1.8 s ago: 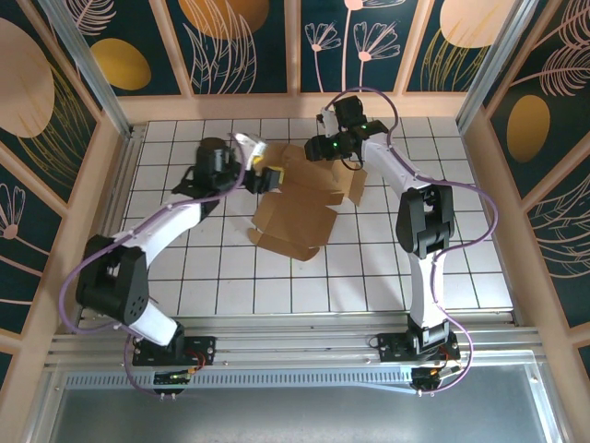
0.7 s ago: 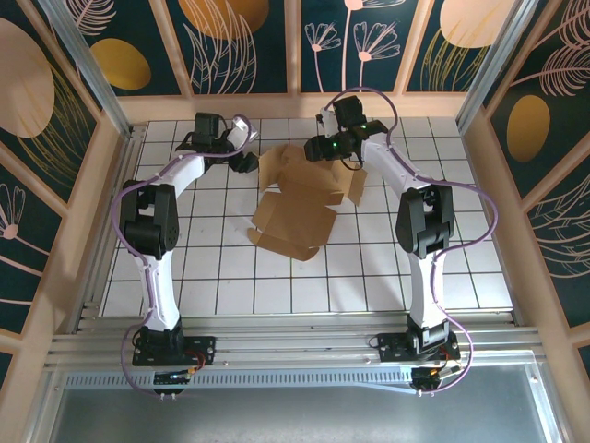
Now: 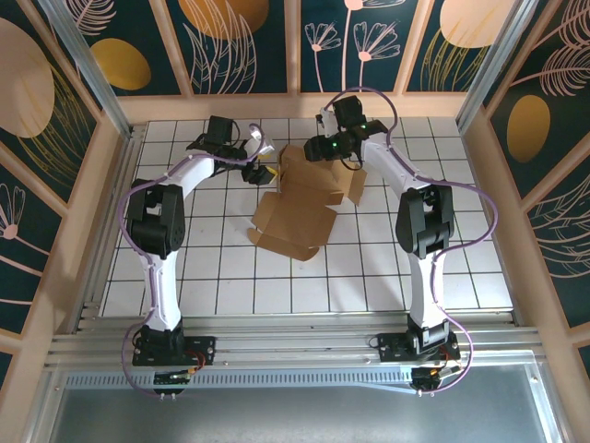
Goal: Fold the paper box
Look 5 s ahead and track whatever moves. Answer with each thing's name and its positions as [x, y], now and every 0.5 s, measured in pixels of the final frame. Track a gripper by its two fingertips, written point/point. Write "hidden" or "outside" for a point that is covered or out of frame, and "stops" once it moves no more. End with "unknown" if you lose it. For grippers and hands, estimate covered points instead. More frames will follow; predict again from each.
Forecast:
brown cardboard box: [305, 199] [304, 199] [299, 198] [290, 192] [286, 186] [283, 184] [286, 187] [293, 190] stops
robot's left gripper: [270, 157]/[277, 174] [279, 163]/[284, 177] [277, 162]/[285, 174] [280, 158]/[288, 165] [284, 150]/[294, 159] [293, 142]/[301, 153] [306, 145]/[313, 156] [312, 151]/[315, 158] [313, 151]/[314, 151] [310, 149]/[310, 149] [308, 148]/[311, 152]

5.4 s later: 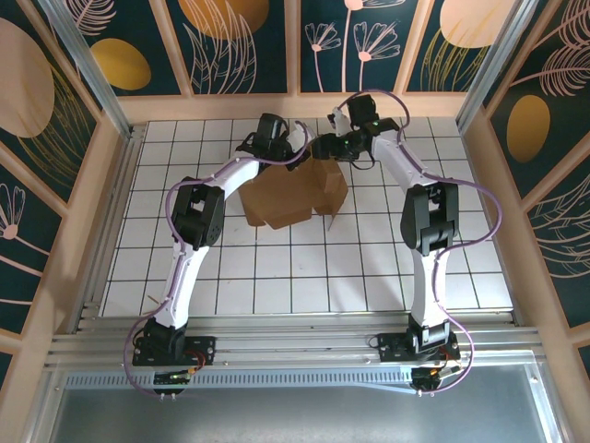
brown cardboard box: [294, 188] [301, 190] [303, 198] [302, 201] [302, 201] [301, 201] [300, 202] [302, 207] [305, 212] [307, 215] [308, 216]
robot's left gripper: [309, 151]/[309, 151] [299, 151]/[300, 151] [284, 167]/[285, 167] [281, 169]/[281, 169] [279, 168]/[285, 170] [263, 166]/[288, 173] [265, 107]/[283, 105] [274, 151]/[291, 148] [273, 161]/[285, 157] [263, 169]/[282, 162] [250, 179]/[268, 166]
robot's right gripper: [313, 155]/[328, 156] [312, 142]/[332, 144] [337, 129]/[359, 140] [336, 151]/[350, 169] [328, 163]/[339, 179] [326, 162]/[338, 173] [324, 162]/[337, 172] [318, 162]/[331, 171] [314, 161]/[327, 168] [311, 162]/[319, 168] [311, 162]/[319, 167]

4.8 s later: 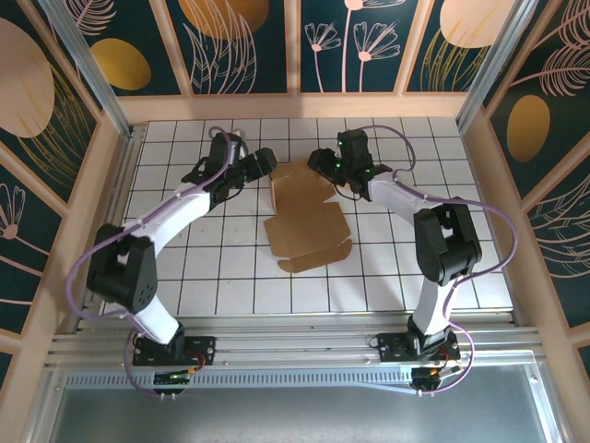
robot's left gripper: [251, 168]/[272, 159] [260, 189]/[275, 176] [267, 183]/[277, 173] [267, 182]/[277, 172] [267, 181]/[278, 172] [268, 181]/[279, 173] [268, 182]/[280, 173] [269, 181]/[280, 173] [269, 181]/[280, 173] [272, 181]/[283, 173] [273, 178]/[285, 170]
robot's right gripper: [311, 162]/[320, 168] [311, 163]/[320, 168] [314, 165]/[329, 172] [334, 181]/[349, 189] [329, 195]/[339, 201] [322, 187]/[336, 195] [321, 187]/[337, 195] [326, 185]/[347, 195] [317, 185]/[333, 192] [311, 181]/[327, 182] [314, 187]/[333, 186]

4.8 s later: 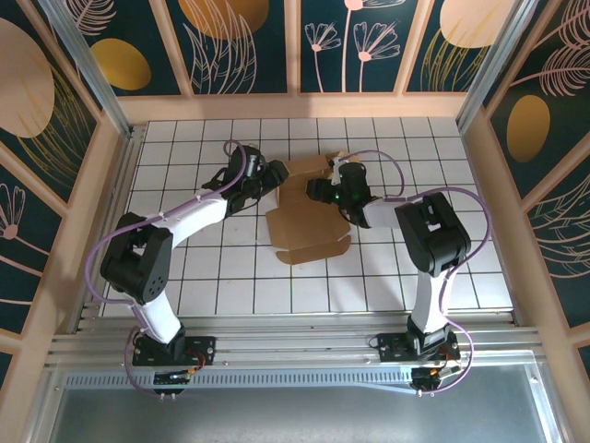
brown cardboard box: [310, 208] [313, 205] [313, 204] [313, 204] [313, 204] [313, 204] [315, 203] [316, 202] [315, 203] [321, 201] [315, 203]
robot's right gripper: [310, 185]/[327, 185] [329, 182]/[347, 185] [325, 184]/[341, 188] [315, 183]/[330, 186] [308, 184]/[322, 185] [318, 179]/[337, 179] [354, 163]/[375, 160] [343, 162]/[353, 157] [345, 165]/[345, 165] [324, 167]/[324, 167] [317, 185]/[325, 182]

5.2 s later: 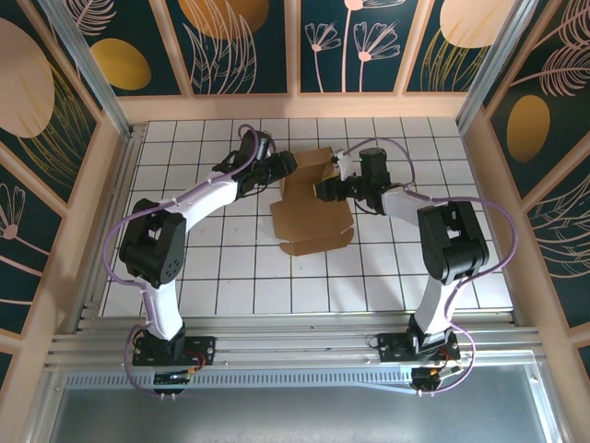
brown cardboard box: [313, 203] [313, 203] [313, 203] [316, 199] [319, 196] [322, 191] [321, 188] stops
robot's left gripper: [280, 170]/[292, 164] [281, 170]/[294, 164] [281, 170]/[294, 164] [281, 170]/[294, 164] [283, 166]/[296, 161] [282, 164]/[295, 159] [276, 158]/[292, 150] [279, 156]/[294, 151] stops
robot's right gripper: [314, 187]/[324, 182] [324, 185]/[337, 176] [354, 169]/[371, 160] [330, 181]/[344, 166] [326, 172]/[342, 155] [326, 163]/[334, 155] [325, 167]/[335, 156] [327, 154]/[341, 133] [333, 166]/[341, 142] [345, 142]/[359, 119] [322, 151]/[331, 126]

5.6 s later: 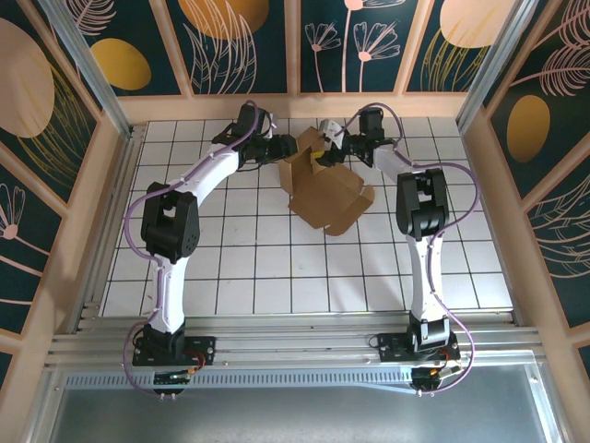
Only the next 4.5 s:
brown cardboard box: [324, 183] [321, 185] [318, 188] [313, 188] [310, 183] [315, 184] [348, 180] [347, 195] [342, 196] [341, 197]
robot's left gripper: [281, 154]/[294, 150] [281, 154]/[297, 148] [280, 153]/[297, 147] [268, 147]/[285, 141] [277, 153]/[290, 149] [269, 154]/[289, 149] [226, 131]/[253, 127] [206, 168]/[234, 160] [224, 160]/[249, 160] [274, 180]/[294, 195]
robot's right gripper: [311, 155]/[316, 137] [307, 150]/[310, 139] [299, 150]/[299, 150] [300, 151]/[301, 150] [294, 148]/[296, 145] [294, 153]/[295, 152] [313, 144]/[313, 143] [305, 212]/[301, 206] [286, 186]/[294, 155] [342, 218]/[361, 232]

